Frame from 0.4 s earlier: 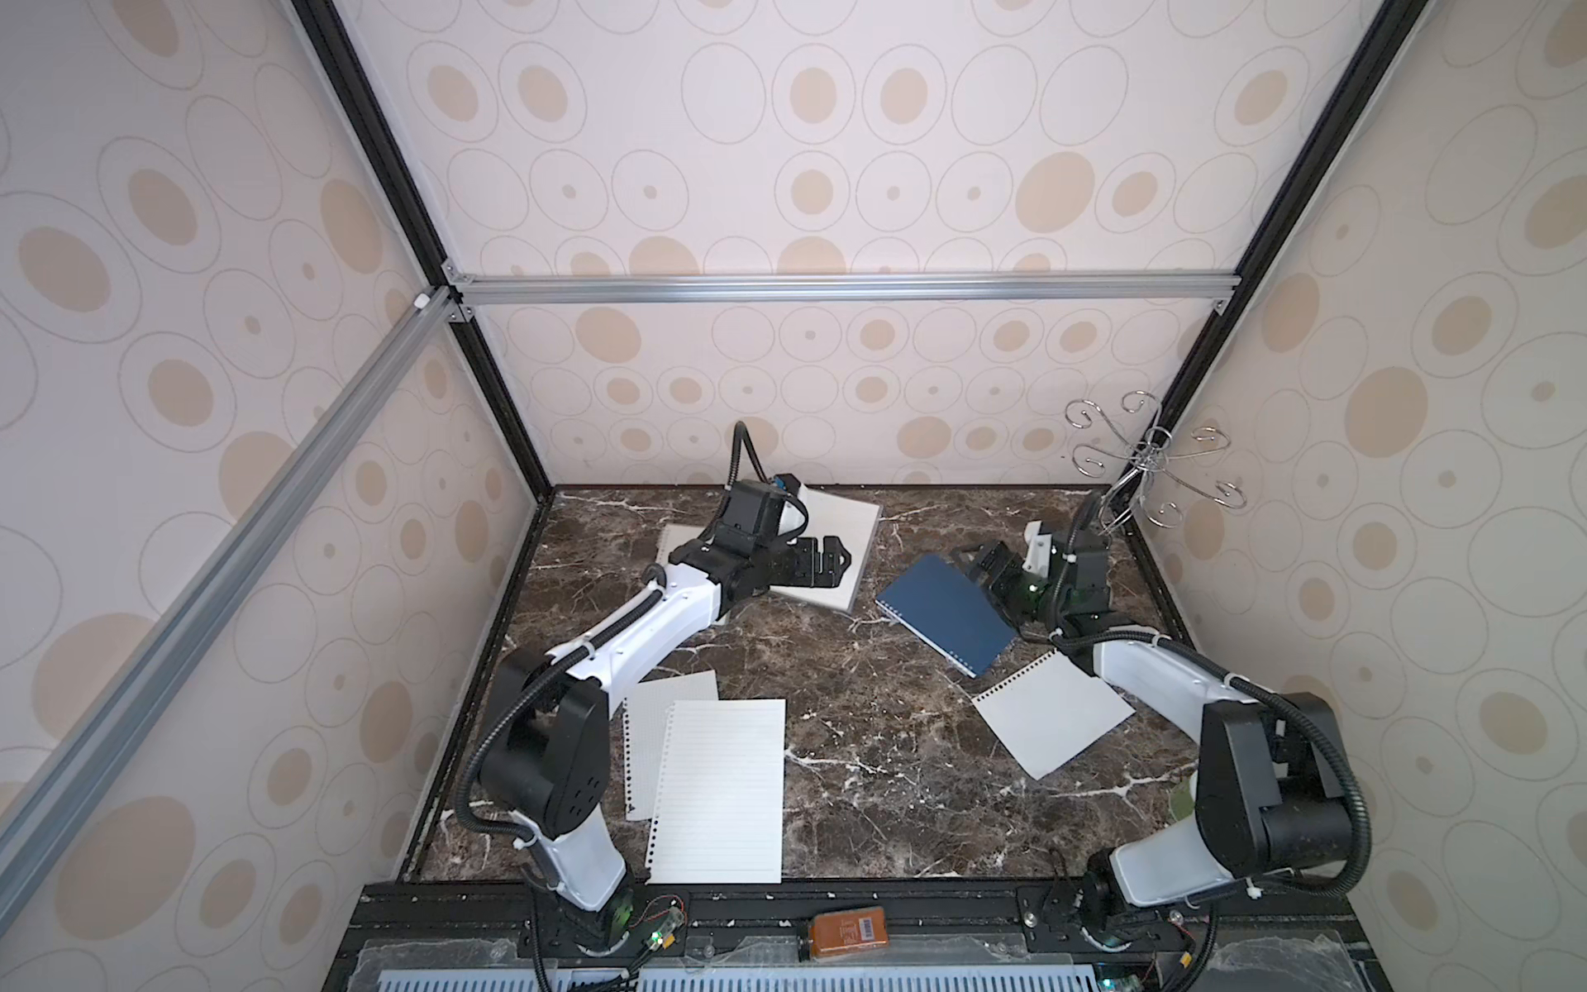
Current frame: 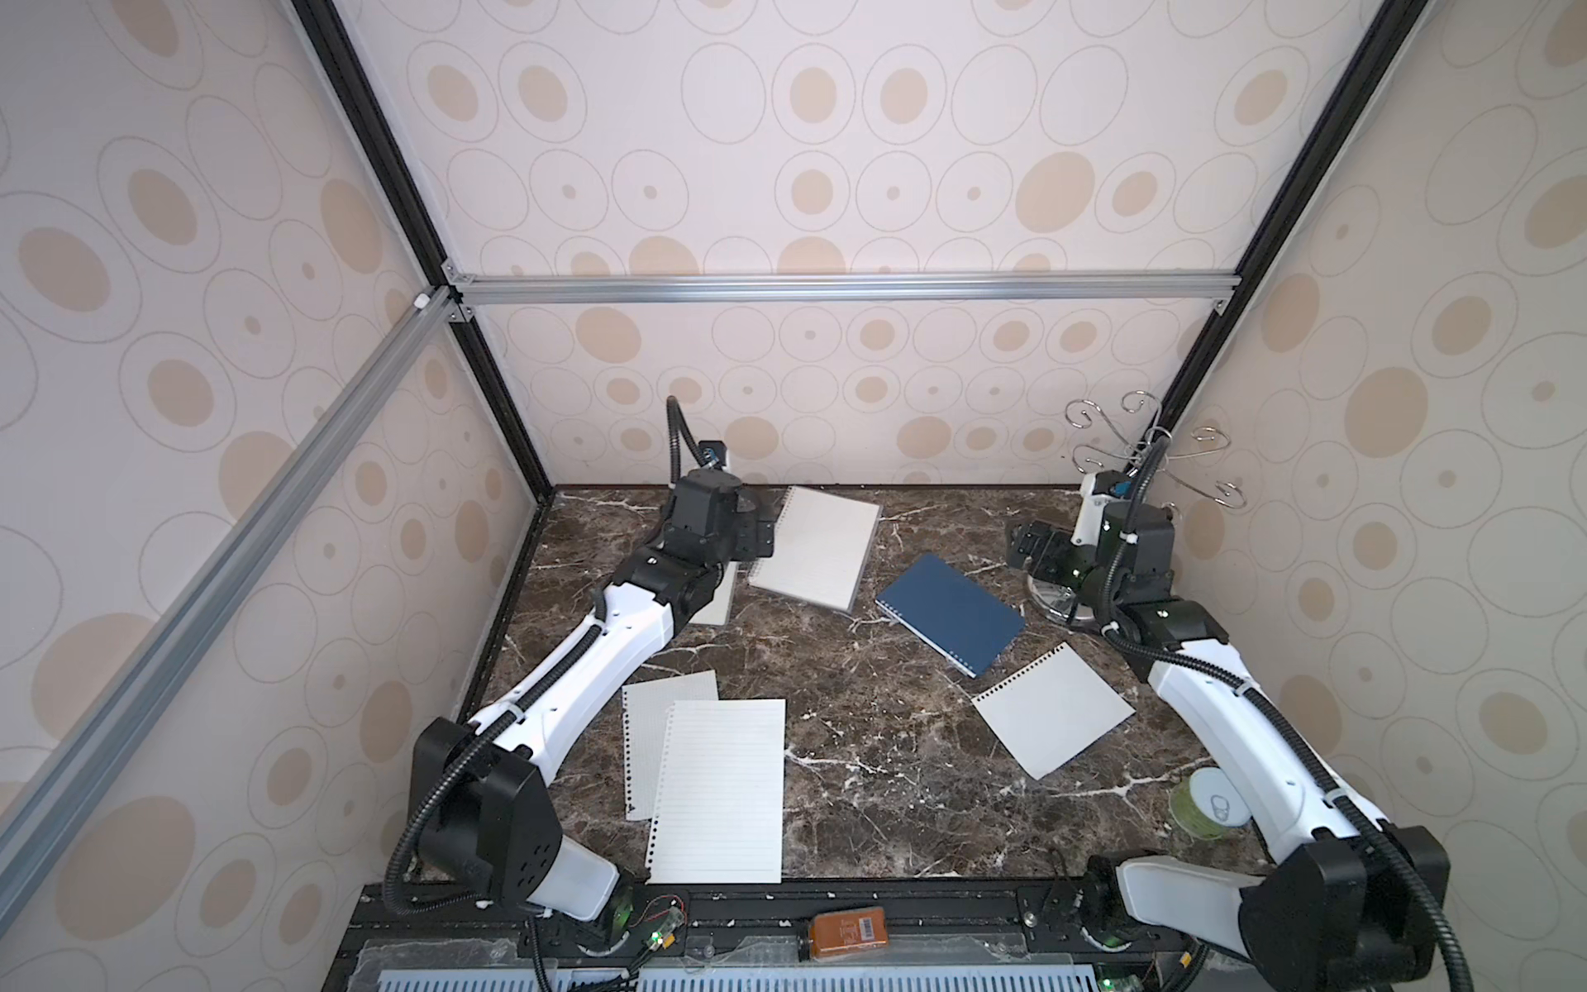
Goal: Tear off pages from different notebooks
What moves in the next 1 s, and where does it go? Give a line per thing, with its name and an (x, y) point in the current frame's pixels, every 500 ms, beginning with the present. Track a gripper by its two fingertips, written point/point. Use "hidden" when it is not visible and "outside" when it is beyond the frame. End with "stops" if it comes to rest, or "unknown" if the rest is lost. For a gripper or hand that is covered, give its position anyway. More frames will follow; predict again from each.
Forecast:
left gripper: (774, 523)/(769, 553) (672, 630)/(670, 660) (670, 640)/(670, 680)
right gripper: (1022, 528)/(1009, 560) (1032, 600)/(1024, 635) (1007, 645)/(1002, 680)

